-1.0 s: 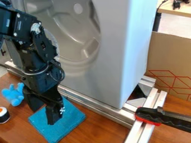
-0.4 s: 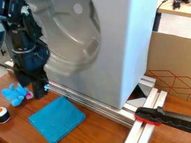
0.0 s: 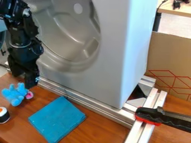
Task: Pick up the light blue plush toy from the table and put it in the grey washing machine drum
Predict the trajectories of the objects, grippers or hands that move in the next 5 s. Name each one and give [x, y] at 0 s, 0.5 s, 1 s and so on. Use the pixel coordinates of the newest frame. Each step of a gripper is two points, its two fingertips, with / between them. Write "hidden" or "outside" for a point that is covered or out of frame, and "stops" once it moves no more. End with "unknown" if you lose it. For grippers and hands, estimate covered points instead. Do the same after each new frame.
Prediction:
light blue plush toy: [16, 95] [16, 95] [16, 94] [16, 93] [16, 88] [21, 75] [37, 62] [53, 55] [62, 46] [66, 46] [70, 46]
black robot gripper: [29, 87]/[16, 76] [25, 89]/[13, 78] [23, 92]/[13, 82] [23, 94]/[15, 87] [21, 86]/[16, 83] [24, 72]/[20, 69] [38, 59]/[34, 56] [55, 52]/[51, 49] [64, 43]/[60, 40] [60, 50]/[51, 45] [56, 57]/[42, 51]

